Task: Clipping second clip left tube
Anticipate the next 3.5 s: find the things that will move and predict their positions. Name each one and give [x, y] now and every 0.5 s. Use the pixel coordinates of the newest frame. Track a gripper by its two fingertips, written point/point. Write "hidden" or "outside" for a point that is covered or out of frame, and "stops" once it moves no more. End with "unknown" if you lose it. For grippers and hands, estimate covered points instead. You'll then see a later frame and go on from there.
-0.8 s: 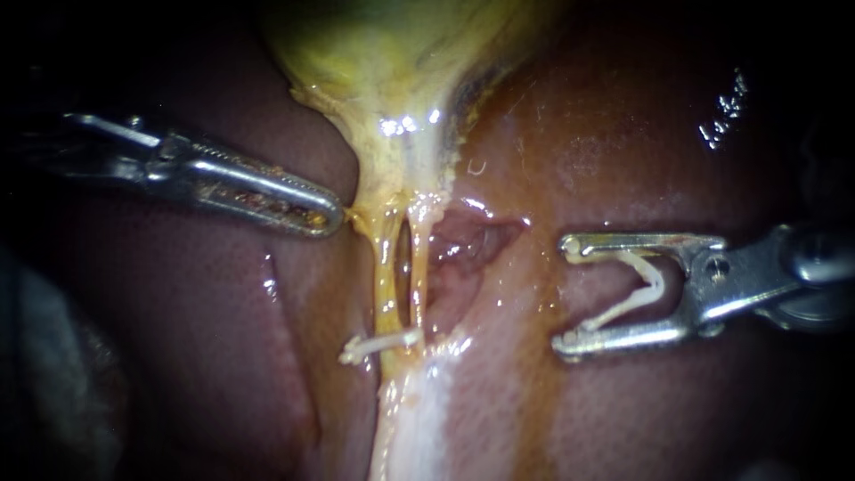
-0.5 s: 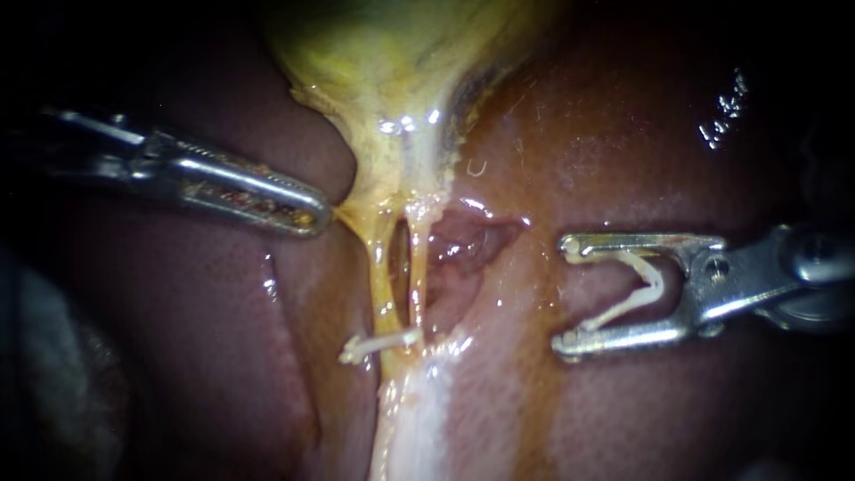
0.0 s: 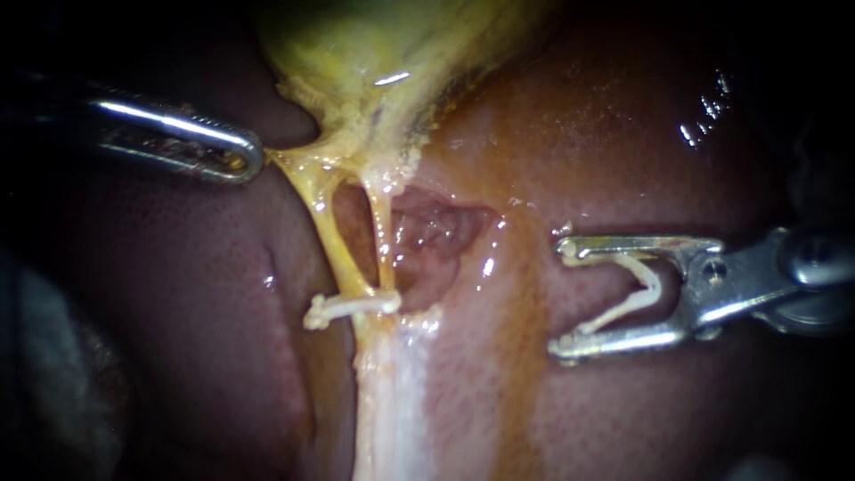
white surgical clip: [621, 290] [512, 310] [460, 300] [413, 293] [388, 299] [364, 313] [339, 327] [325, 335]
yellow duct: [338, 246] [339, 249] [341, 249] [342, 250] [342, 252] [335, 258] [329, 264] [325, 267]
left gripper: [263, 151]/[258, 167] [270, 154]/[265, 170] [273, 154]/[267, 170] [276, 155]/[270, 171] [278, 157]/[273, 173] stops
right gripper: [557, 247]/[549, 350] [446, 275]/[436, 370] [404, 268]/[389, 354] [366, 263]/[347, 341] [345, 272]/[326, 343] [314, 294]/[299, 349] [283, 316]/[273, 356] [265, 329]/[256, 359]

